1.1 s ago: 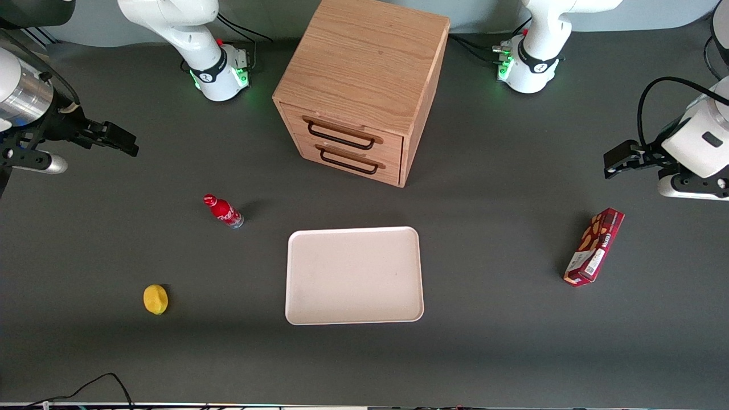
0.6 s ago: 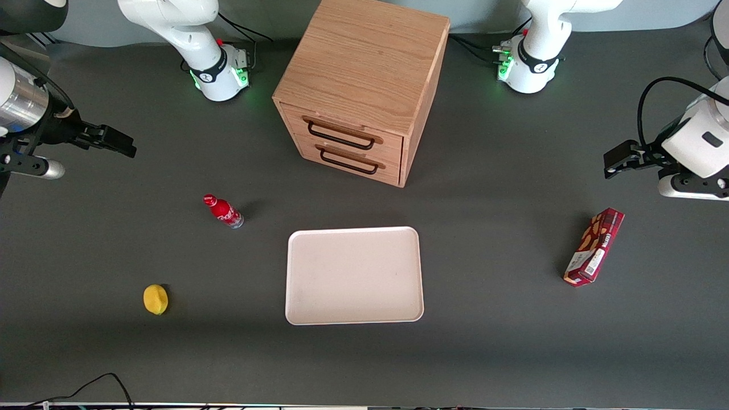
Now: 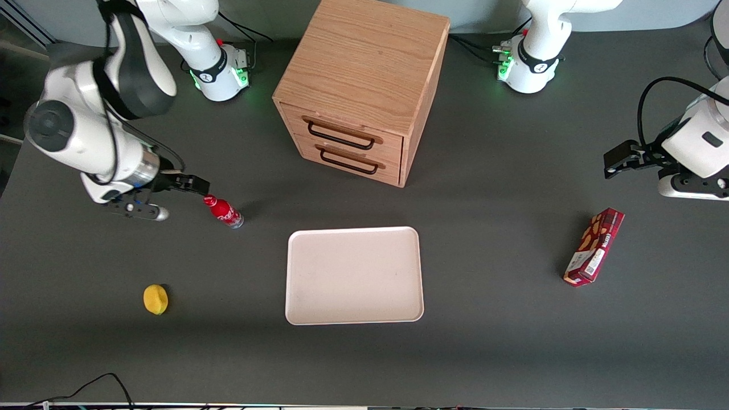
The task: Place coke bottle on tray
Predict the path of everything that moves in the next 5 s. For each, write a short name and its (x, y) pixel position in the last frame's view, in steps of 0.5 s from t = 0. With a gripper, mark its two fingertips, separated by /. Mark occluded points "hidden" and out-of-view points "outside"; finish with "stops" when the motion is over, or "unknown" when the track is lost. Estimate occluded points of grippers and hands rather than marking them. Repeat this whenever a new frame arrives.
red coke bottle: (224, 212) (224, 212) (222, 211) (207, 205) (198, 205) (259, 249) (294, 288) (298, 294) stops
gripper: (173, 188)/(207, 193) (194, 198)/(224, 202) (206, 203)/(216, 205) (187, 195)/(198, 197) (156, 184)/(170, 187) (250, 253)/(261, 259) (283, 282)/(292, 289) (279, 276)/(299, 291) (189, 205)/(230, 219) (100, 146)/(142, 155) unknown

